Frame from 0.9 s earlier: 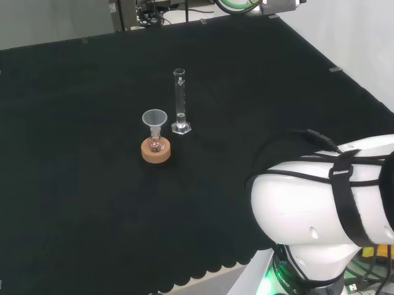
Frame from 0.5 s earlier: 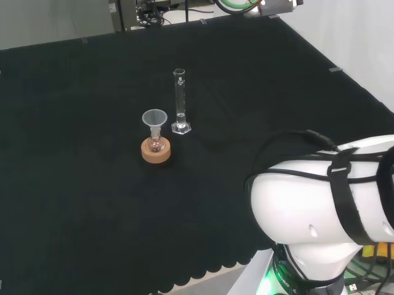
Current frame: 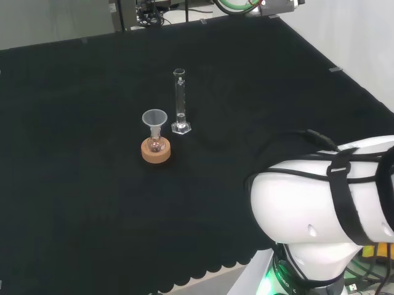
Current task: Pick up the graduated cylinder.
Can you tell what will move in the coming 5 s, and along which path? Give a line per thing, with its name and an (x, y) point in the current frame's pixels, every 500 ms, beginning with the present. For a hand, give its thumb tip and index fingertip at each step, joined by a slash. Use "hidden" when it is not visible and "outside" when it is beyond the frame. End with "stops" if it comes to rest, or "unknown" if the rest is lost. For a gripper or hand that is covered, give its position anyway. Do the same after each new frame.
white and black robot hand: outside outside outside (192, 40)/(198, 14) (182, 71)/(185, 39) (183, 79)/(186, 46) (185, 80)/(188, 48) (188, 81)/(190, 50) (191, 95)/(196, 65) (189, 100)/(190, 73) (183, 103)/(183, 76)

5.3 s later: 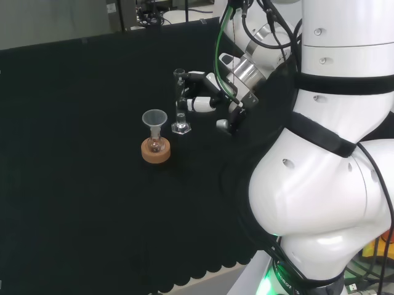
clear graduated cylinder: (180, 103) (180, 103) (180, 103) (180, 103) (180, 103) (180, 102) (180, 102) (179, 104) (179, 101) (182, 97) (186, 94)
white and black robot hand: (179, 104)/(180, 76) (177, 105)/(177, 78) (175, 106)/(175, 80) (175, 106)/(175, 81) (175, 106)/(174, 82) (175, 106)/(174, 85) (175, 106)/(173, 89) (173, 107)/(172, 90) (172, 104)/(171, 88) (176, 101)/(174, 85) (179, 98)/(177, 82)

